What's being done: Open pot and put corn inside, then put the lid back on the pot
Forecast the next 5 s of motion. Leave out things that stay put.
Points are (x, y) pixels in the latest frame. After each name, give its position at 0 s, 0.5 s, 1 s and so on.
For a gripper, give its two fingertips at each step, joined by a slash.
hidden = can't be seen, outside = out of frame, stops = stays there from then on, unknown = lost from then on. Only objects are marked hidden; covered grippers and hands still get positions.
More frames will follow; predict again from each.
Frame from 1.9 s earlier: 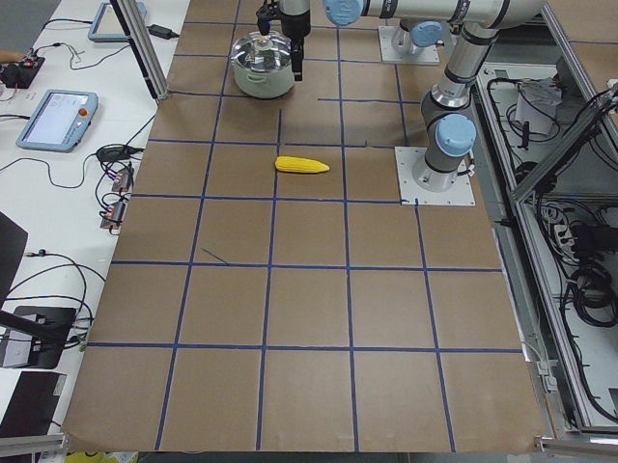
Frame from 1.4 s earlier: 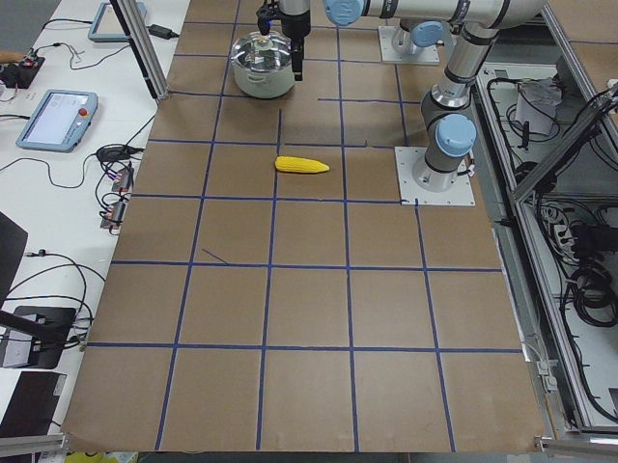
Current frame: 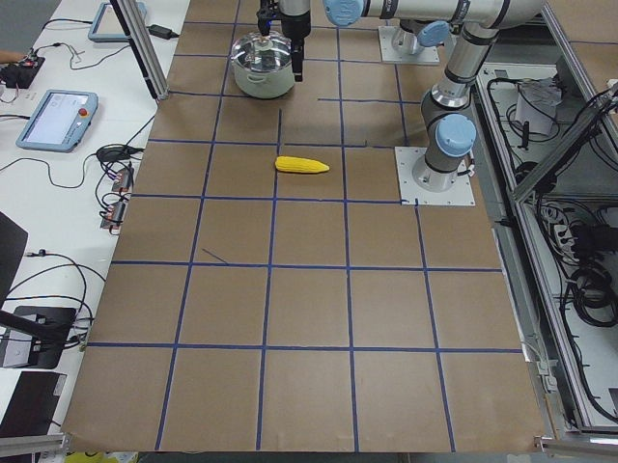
glass pot lid: (263, 51) (263, 51) (263, 51) (263, 51) (263, 50) (263, 44) (275, 31) (290, 16) (305, 1) stops
robot's left gripper: (299, 82)/(300, 63) (299, 82)/(300, 63) (299, 82)/(300, 63) (299, 82)/(300, 63) (299, 82)/(300, 63) (299, 82)/(300, 63) (299, 82)/(300, 63) (296, 97)/(298, 78) (286, 136)/(291, 116) (286, 164)/(292, 144) (294, 172)/(299, 155)
robot's right gripper: (268, 36)/(269, 22) (267, 44)/(267, 30) (266, 48)/(266, 34) (266, 48)/(266, 36) (266, 47)/(266, 39) (266, 42)/(265, 34) (271, 13)/(270, 6) outside outside stops

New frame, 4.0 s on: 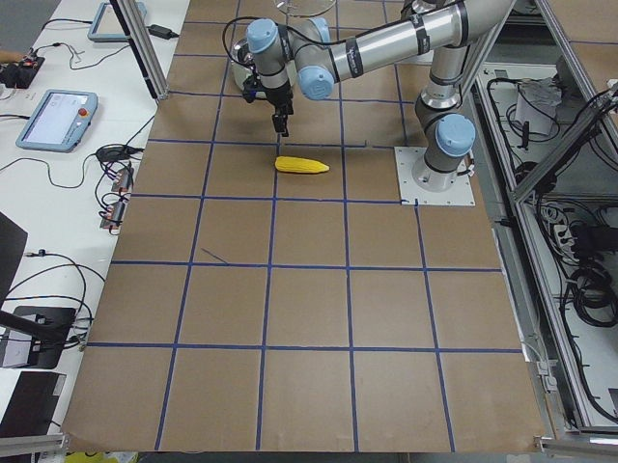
yellow corn cob: (301, 165) (301, 165) (301, 165) (296, 151) (290, 134) (281, 93) (272, 58) (268, 61) (264, 64) stops
robot's left gripper: (286, 135)/(291, 115) (286, 164)/(291, 144) (294, 172)/(299, 155) (295, 167)/(297, 159) (286, 141)/(288, 136) (274, 95)/(275, 89) (268, 58)/(269, 52) (262, 49)/(262, 44) (258, 56)/(259, 50) (255, 59)/(258, 42) (254, 65)/(259, 47)

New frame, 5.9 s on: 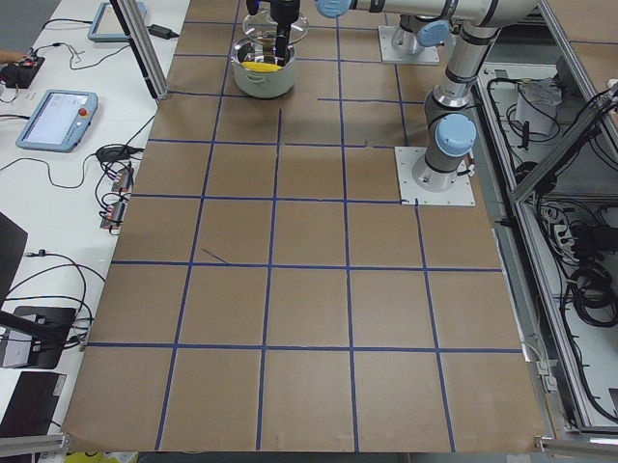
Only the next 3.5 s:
glass pot lid: (275, 27) (268, 38) (262, 47) stops
robot's right gripper: (278, 22)/(277, 15) (267, 35)/(266, 27) (265, 42)/(264, 35) (266, 47)/(265, 39) (265, 47)/(265, 39) (262, 44)/(261, 30) (272, 16)/(271, 3) outside

